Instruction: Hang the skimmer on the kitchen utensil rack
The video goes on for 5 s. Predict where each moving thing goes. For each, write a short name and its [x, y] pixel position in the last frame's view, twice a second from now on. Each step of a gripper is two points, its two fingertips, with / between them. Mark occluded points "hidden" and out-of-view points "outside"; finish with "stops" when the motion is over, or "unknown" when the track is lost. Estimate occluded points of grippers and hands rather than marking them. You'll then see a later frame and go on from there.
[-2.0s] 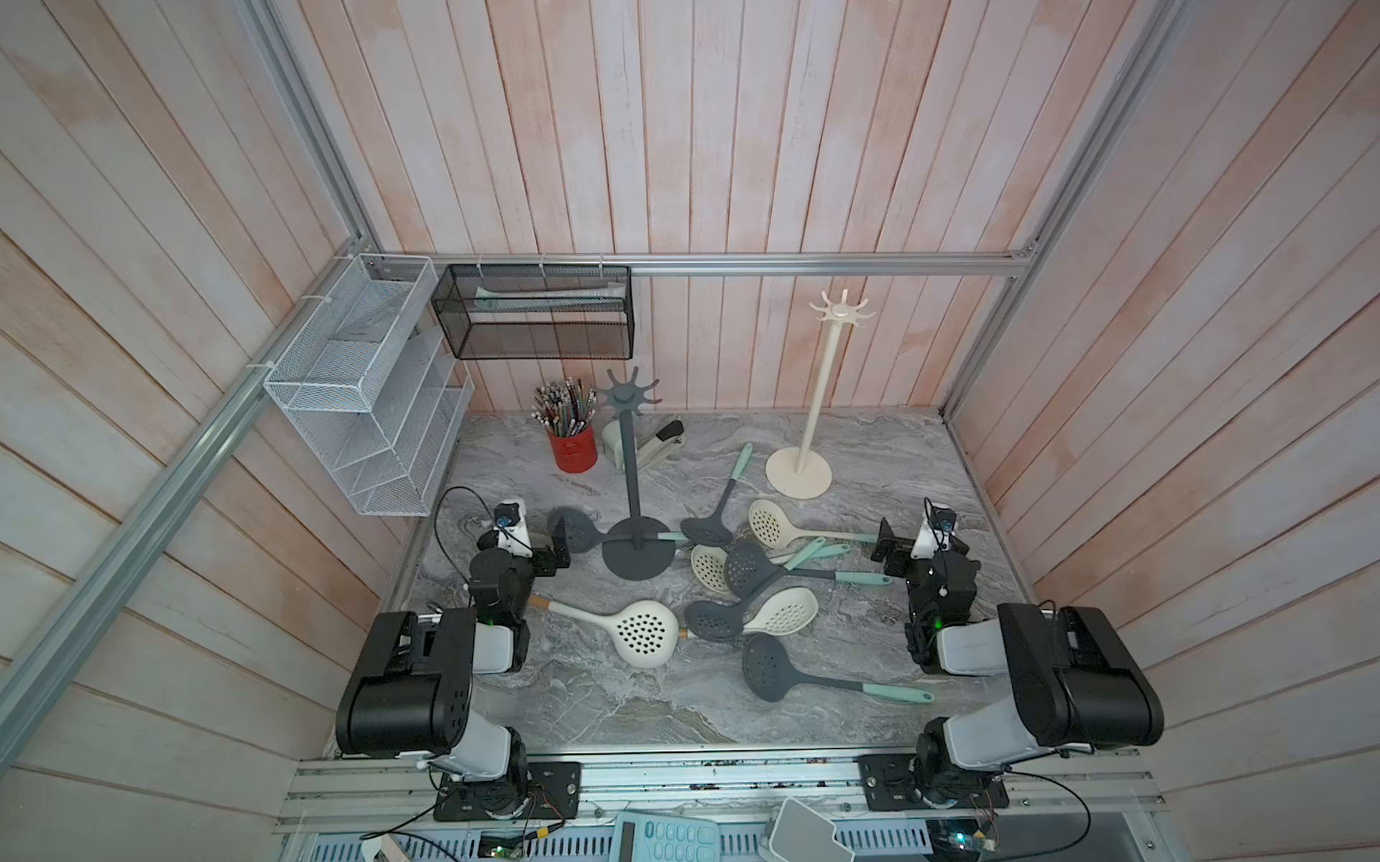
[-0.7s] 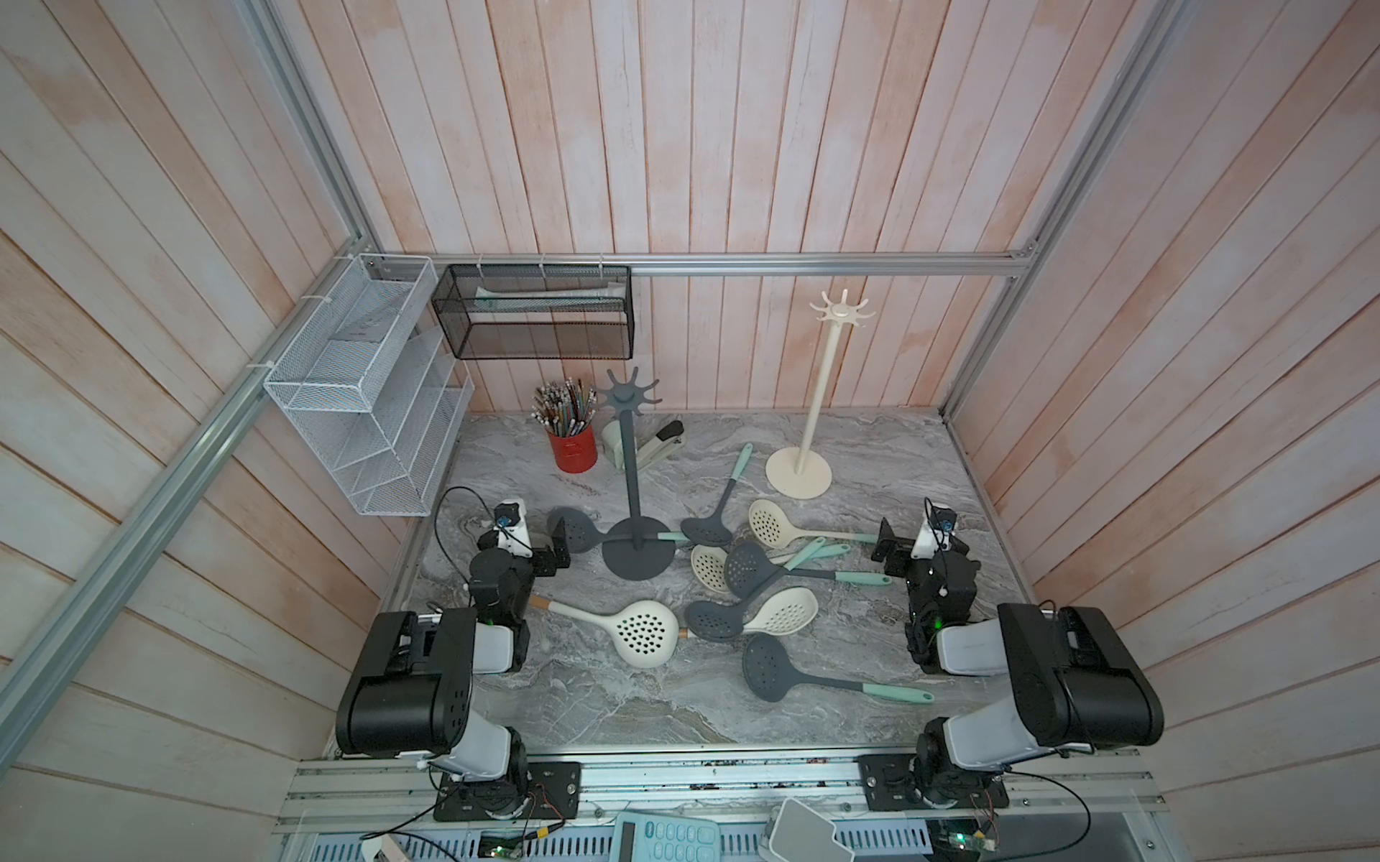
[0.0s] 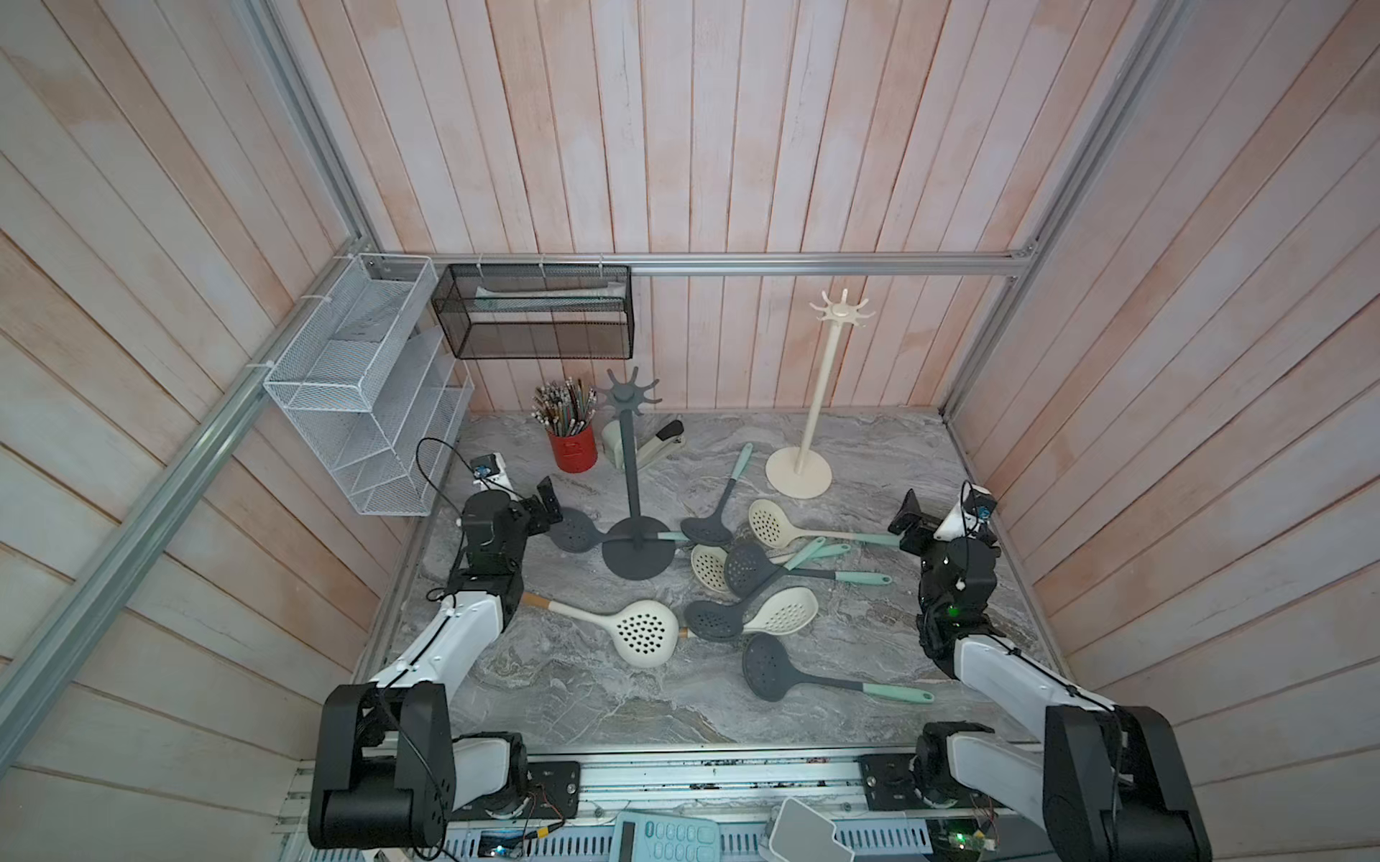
dark grey skimmer with mint handle: [753, 593] [753, 593] [753, 593] [753, 593] [752, 592] [751, 591] [750, 590] [749, 583] [753, 569] stops
robot's left gripper: [496, 495]/[548, 481] [535, 537]/[582, 520] [576, 561]/[620, 550] [617, 572]/[657, 572] [634, 571]/[673, 578] [634, 569]/[673, 578] [635, 561]/[675, 573] [635, 559]/[675, 572] [651, 552]/[684, 569] [690, 552]/[716, 579] [724, 535]/[749, 561]
robot's right gripper: [911, 493]/[965, 512] [859, 502]/[903, 521] [831, 529]/[867, 549] [818, 533]/[836, 549] [810, 537]/[823, 552] [801, 535]/[808, 546] [790, 524]/[797, 536] [786, 515]/[790, 518] [787, 474]/[791, 474] stops

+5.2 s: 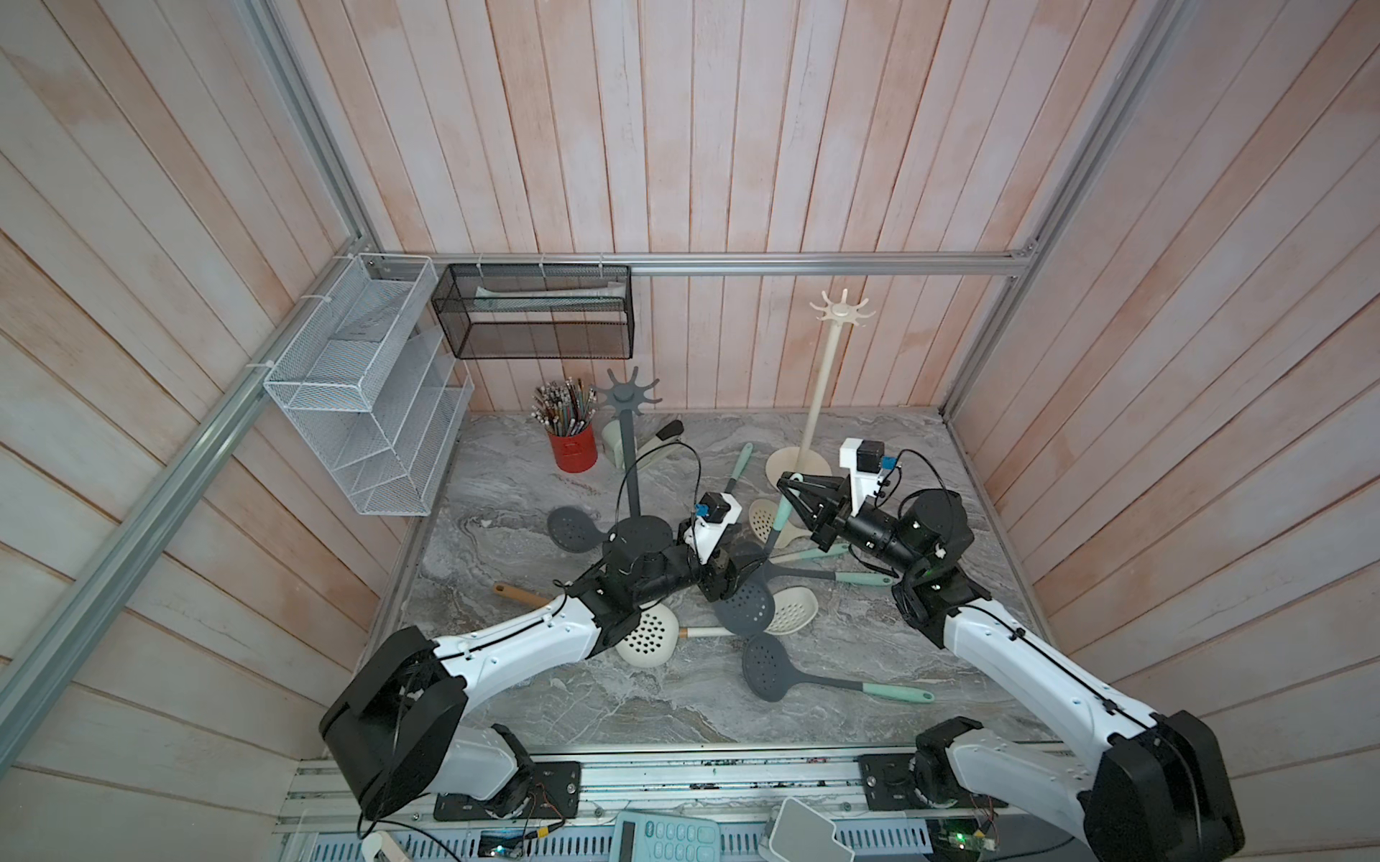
dark grey skimmer with mint handle: [761, 565] [762, 562] [763, 560] [762, 551] [765, 538] [773, 519] [782, 500] [783, 459] [776, 412] [774, 389] [774, 382]
robot's left gripper: [742, 528]/[766, 556] [776, 516]/[786, 530] [787, 523]/[790, 527] [777, 507]/[779, 510] [783, 505]/[785, 508] [789, 506]/[790, 510] [760, 479]/[784, 511] [701, 499]/[743, 531] [687, 516]/[730, 550] stops
robot's right gripper: [779, 482]/[783, 478] [778, 485]/[782, 480] [784, 484]/[802, 465] [824, 499]/[846, 481] [774, 548]/[789, 524] [757, 546]/[765, 531] [768, 524]/[770, 522] [780, 447]/[782, 446] [768, 411]/[771, 411] [772, 386]/[775, 386] [768, 384]/[771, 385]

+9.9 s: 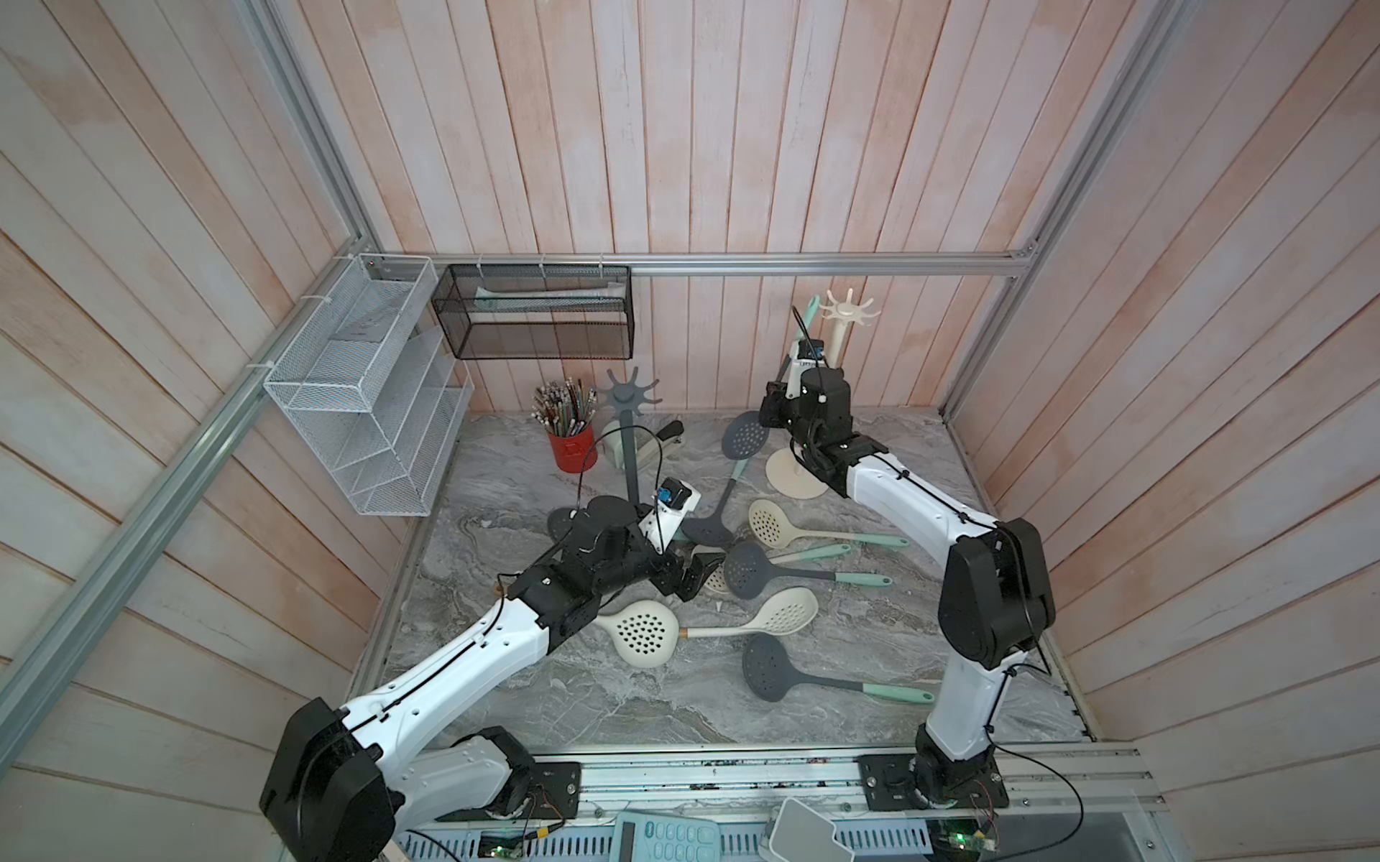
dark grey skimmer with mint handle: [774, 384] [774, 381] [779, 378] [781, 375] [782, 375] [789, 373] [787, 377] [786, 380] [790, 381] [801, 381] [802, 381]
robot's right gripper: [768, 385]/[771, 385] [766, 386]/[769, 386] [770, 383]/[772, 383] [771, 378]/[773, 378] [774, 378]/[776, 379] [784, 375]/[786, 376] [785, 370]/[788, 371] [786, 369]/[790, 371] [778, 381]/[792, 387] [777, 420]/[804, 427] [835, 496]/[857, 512]

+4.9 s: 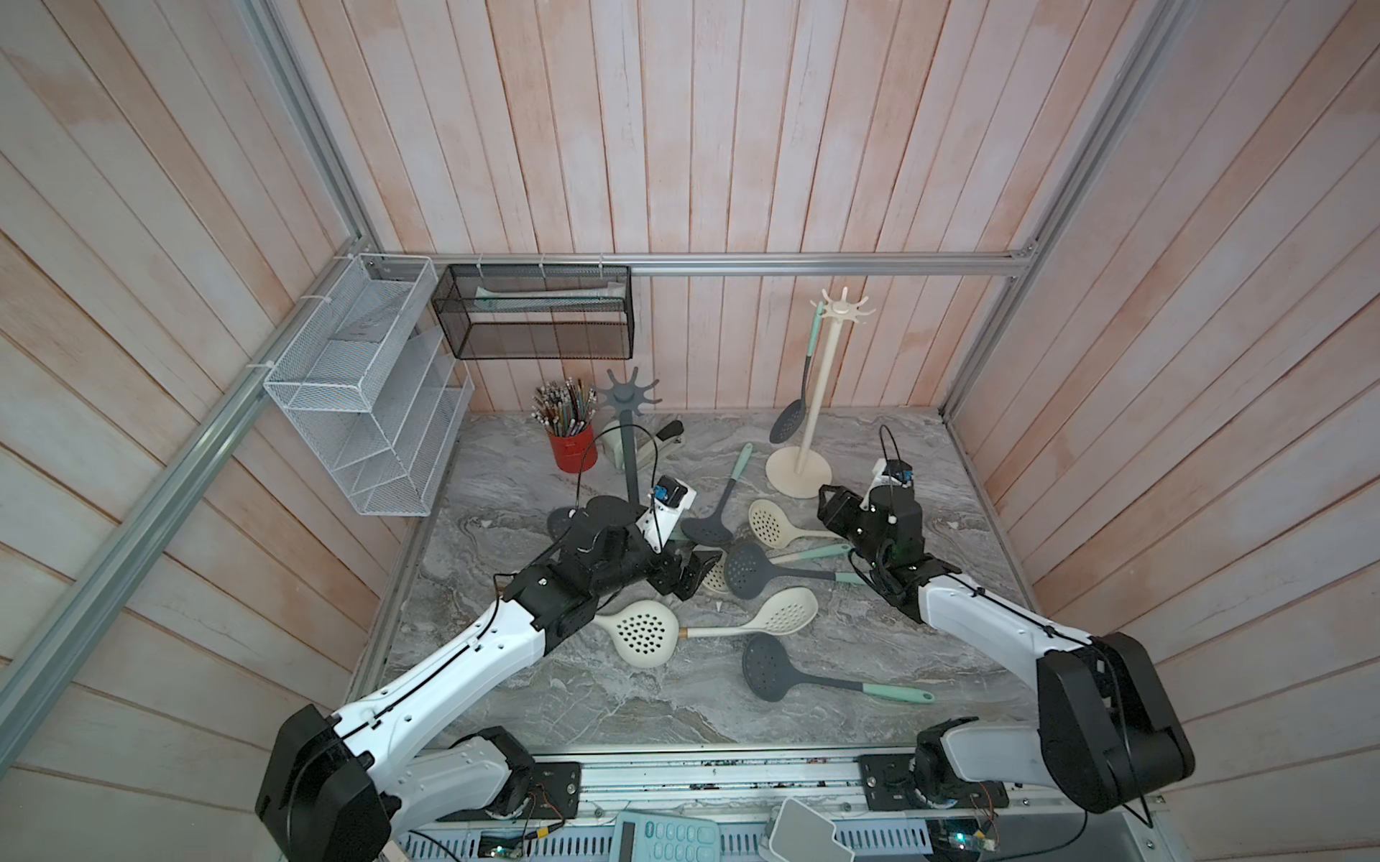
cream skimmer with mint handle: [815, 532] [815, 532] [815, 532] [816, 531] [817, 524] [817, 519] [816, 515] [813, 513] [806, 509] [819, 511] [835, 487]
robot's right gripper: [823, 488]/[846, 501] [869, 512]/[879, 538] [855, 513]/[859, 539] [849, 516]/[851, 540] [846, 504]/[847, 522] [839, 497]/[841, 514] [818, 498]/[821, 516] [814, 501]/[815, 513] [812, 502]/[813, 505] [833, 503]/[834, 506] [849, 471]/[851, 473]

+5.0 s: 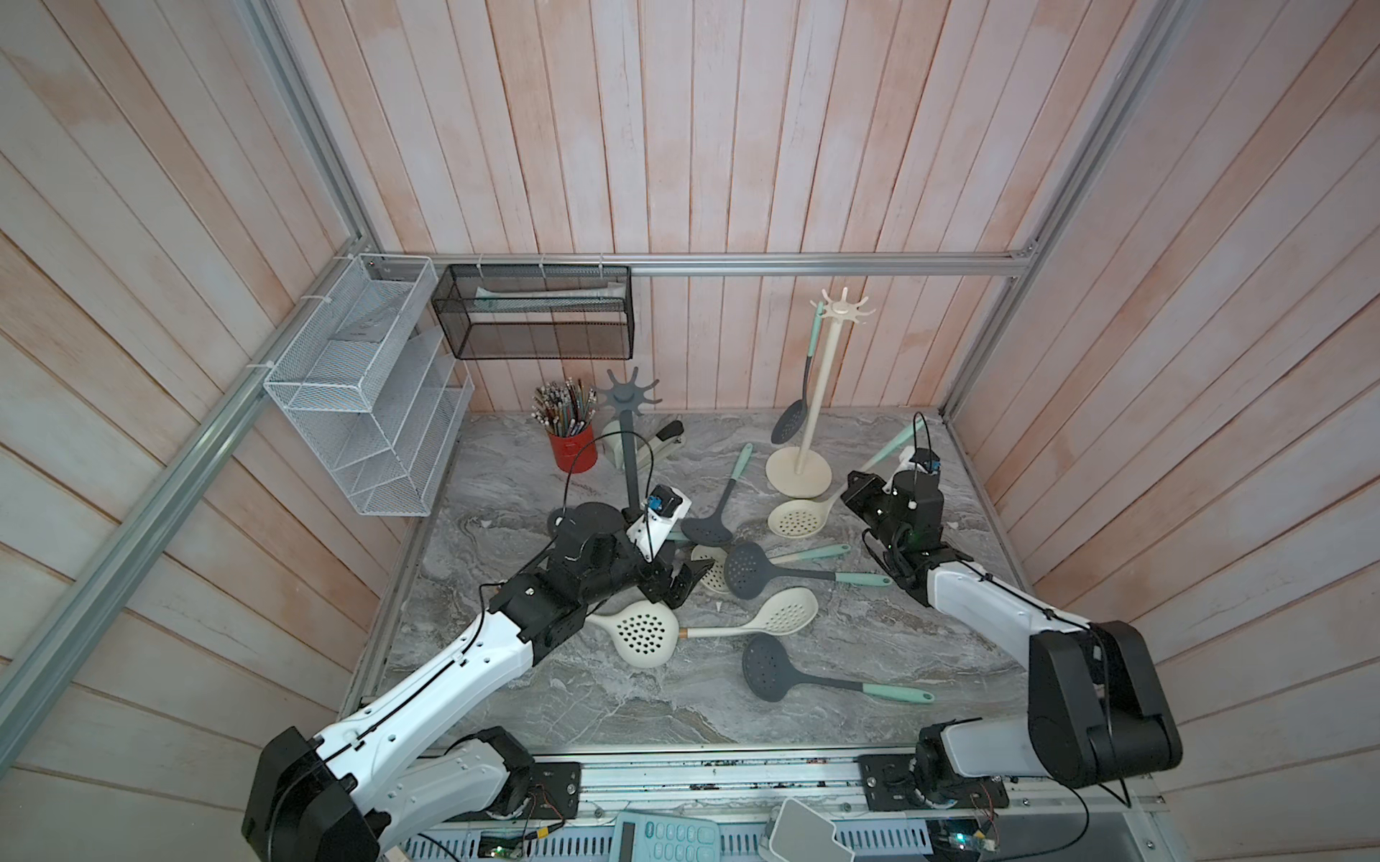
cream skimmer with mint handle: [837, 489] [811, 460] [797, 436] [794, 420] [788, 413] [787, 410] [791, 408] stops
robot's right gripper: [851, 474]/[853, 476] [814, 444]/[817, 443] [795, 421]/[798, 419] [790, 409]/[793, 408] [783, 404]/[786, 403] [784, 397]/[786, 397] [789, 394]/[792, 394] [793, 403]/[807, 403] [813, 454]/[833, 461] [844, 533]/[858, 553] [845, 561]/[851, 586]

